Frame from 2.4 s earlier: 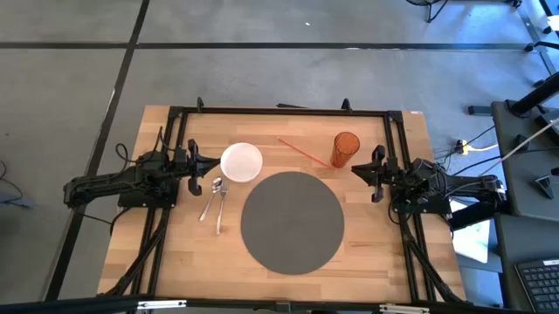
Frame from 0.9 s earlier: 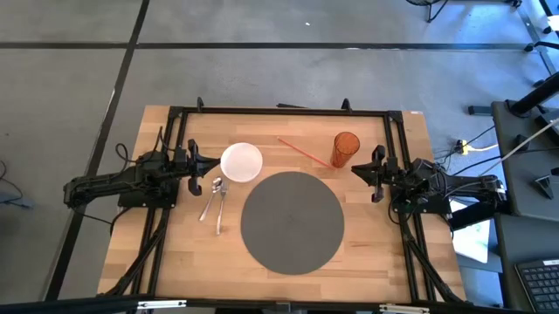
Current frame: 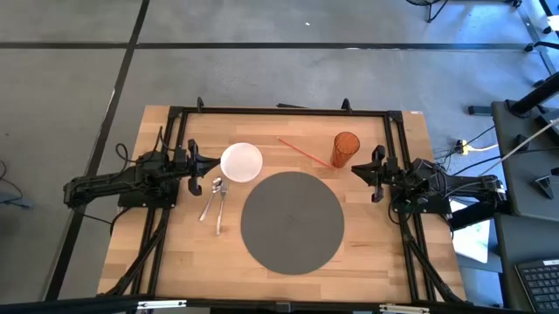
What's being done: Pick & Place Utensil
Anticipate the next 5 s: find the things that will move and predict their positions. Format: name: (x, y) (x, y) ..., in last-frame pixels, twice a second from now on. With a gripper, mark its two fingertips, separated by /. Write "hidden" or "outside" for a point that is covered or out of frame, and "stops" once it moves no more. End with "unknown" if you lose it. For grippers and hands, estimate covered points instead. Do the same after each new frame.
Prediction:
white bowl: (241, 162) (241, 162) (241, 162) (241, 162) (241, 162) (242, 161) (254, 164) (280, 191) (296, 213) (297, 215) (297, 218)
robot's left gripper: (220, 161)/(220, 161) (220, 154)/(220, 154) (245, 164)/(245, 164) (256, 166)/(258, 174) (253, 171)/(257, 180) (251, 168)/(255, 177) (257, 183)/(257, 183) (275, 215)/(275, 216) (295, 241)/(295, 241) (294, 242)/(293, 245) (281, 223)/(279, 230)

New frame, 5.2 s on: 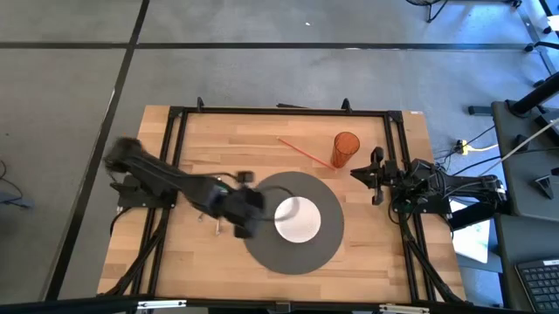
metal spoon: (211, 198) (211, 198) (211, 198) (211, 198) (211, 198) (211, 198) (213, 192) hidden (284, 196) (286, 200) (290, 205)
robot's left gripper: (261, 200)/(261, 204) (231, 190)/(231, 190) (218, 196)/(218, 196) (212, 193)/(214, 195) (209, 194)/(215, 198) (208, 196)/(213, 200) (211, 196)/(211, 196) (238, 185)/(238, 185) (282, 189)/(282, 190) (294, 198)/(293, 198) (294, 204)/(294, 205)

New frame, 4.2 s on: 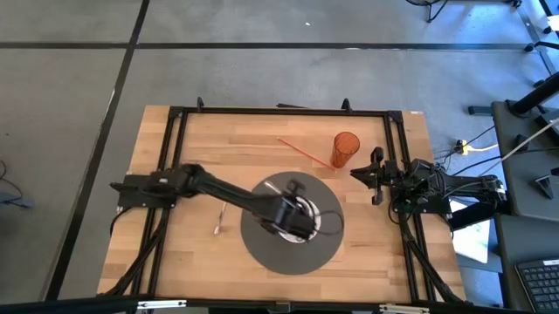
metal spoon: (284, 196) (288, 202) (292, 207) (295, 212) stops
robot's left gripper: (289, 199)/(289, 199) (293, 200)/(293, 200) (295, 209)/(295, 209) (295, 213)/(293, 213) (294, 200)/(293, 201) (253, 173)/(253, 173) (226, 186)/(226, 186) (236, 193)/(236, 193) (221, 170)/(221, 170) (230, 191)/(230, 191) (229, 201)/(229, 202)

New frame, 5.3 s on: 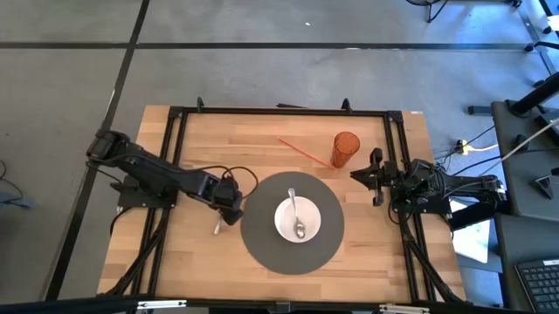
metal fork: (224, 208) (224, 208) hidden hidden hidden (285, 200) (289, 203) (290, 208) stops
robot's left gripper: (227, 204)/(231, 209) (225, 203)/(230, 209) (226, 203)/(226, 204) (258, 198)/(258, 199) (283, 213)/(283, 213) (290, 202)/(289, 202) (291, 205)/(291, 205) (290, 206)/(288, 207) (281, 187)/(281, 190) (221, 156)/(221, 156) (236, 184)/(236, 184)

